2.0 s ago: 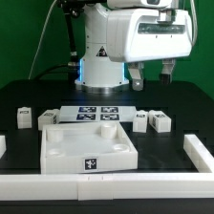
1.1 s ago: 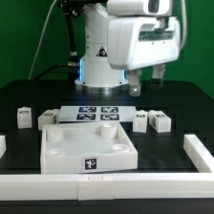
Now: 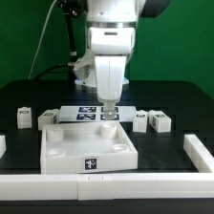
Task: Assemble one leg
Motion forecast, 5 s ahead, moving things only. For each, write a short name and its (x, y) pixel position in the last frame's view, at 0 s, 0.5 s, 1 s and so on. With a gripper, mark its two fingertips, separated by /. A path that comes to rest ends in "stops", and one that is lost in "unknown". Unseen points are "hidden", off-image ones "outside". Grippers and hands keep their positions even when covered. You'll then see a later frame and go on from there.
white square tabletop: (88, 147) (88, 147) (88, 147) (88, 147) (89, 150) (89, 151) (109, 153) (140, 155) (151, 157) stops
gripper: (114, 114)/(116, 103) (97, 122)/(92, 110) (94, 138)/(88, 124) (95, 139)/(91, 127) (92, 134)/(92, 132) (92, 134)/(92, 132) (116, 136)/(116, 134) (144, 137)/(144, 135) (153, 139)/(152, 138) (154, 145)/(150, 134) (154, 146)/(150, 131)

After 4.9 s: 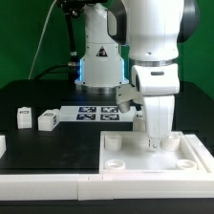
white table leg with tags: (140, 121) (140, 121) (140, 121) (140, 121) (140, 121) (140, 121) (140, 121) (140, 121) (138, 121) (135, 120) (135, 120)
gripper: (154, 147)/(150, 132) (150, 127)/(148, 115) (147, 121)/(150, 110) (141, 120)/(163, 112) (149, 118)/(177, 114) (150, 113)/(177, 109) (153, 113)/(179, 110) (154, 120)/(181, 116) (150, 124)/(177, 120) (147, 123)/(173, 119) (156, 121)/(167, 119)

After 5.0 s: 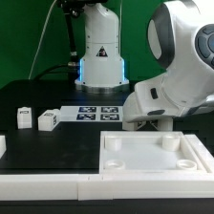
white table leg with tags: (162, 121) (162, 118) (164, 112) (167, 106) (168, 101) (170, 101) (175, 102) (180, 103) (186, 104) (191, 115) (194, 124)
gripper: (156, 121)/(167, 119) (156, 120)/(167, 119) (157, 97)/(170, 95) (159, 101)/(171, 100) (159, 99)/(172, 98) (162, 98)/(176, 96) (171, 98)/(186, 96) (173, 103)/(188, 101) (177, 100)/(193, 98) (184, 115)/(200, 112) (181, 119)/(197, 118)

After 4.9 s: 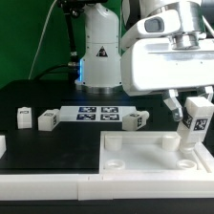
white square tabletop: (151, 157) (151, 157) (149, 157) (146, 156) (143, 156) (139, 155) (136, 155) stops
white table leg with tags: (195, 123) (191, 128) (189, 134) (187, 140) (183, 142) (178, 142) (174, 142) stops
gripper: (185, 118)/(200, 117) (180, 124)/(196, 123) (182, 132)/(197, 130) (180, 139)/(195, 137) (166, 140)/(182, 138) (156, 142)/(190, 138) (155, 141)/(191, 137) (155, 132)/(191, 128) (159, 129)/(196, 122) (158, 127)/(196, 121) (150, 136)/(188, 129)

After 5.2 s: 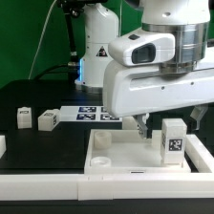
white square tabletop: (135, 155) (135, 155) (135, 155) (136, 155) (138, 156) (143, 155) (143, 155) (143, 155) (143, 155) (143, 155) (148, 155)
white table leg with tags: (174, 143) (173, 143) (173, 143) (174, 143) (177, 143) (182, 141) (185, 142) (185, 142) (185, 142) (184, 142) (187, 142)
gripper: (150, 136)/(188, 129) (152, 138)/(192, 134) (163, 137)/(181, 136) (164, 137)/(183, 136) (172, 135)/(189, 139) (181, 133)/(193, 139) (174, 130)/(209, 140) (169, 136)/(212, 135) (165, 142)/(202, 134) (176, 139)/(192, 136) (180, 139)/(199, 138)

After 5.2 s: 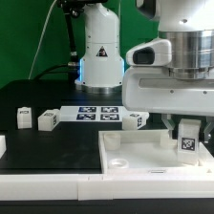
gripper: (180, 138)/(199, 140) (182, 136)/(196, 142) (184, 135)/(198, 143) (176, 131)/outside (172, 136)/outside (176, 139)/(212, 133) (185, 137)/(202, 135) (182, 135)/(201, 138) (185, 133)/(197, 140) (184, 131)/(200, 143) (173, 132)/(211, 143)

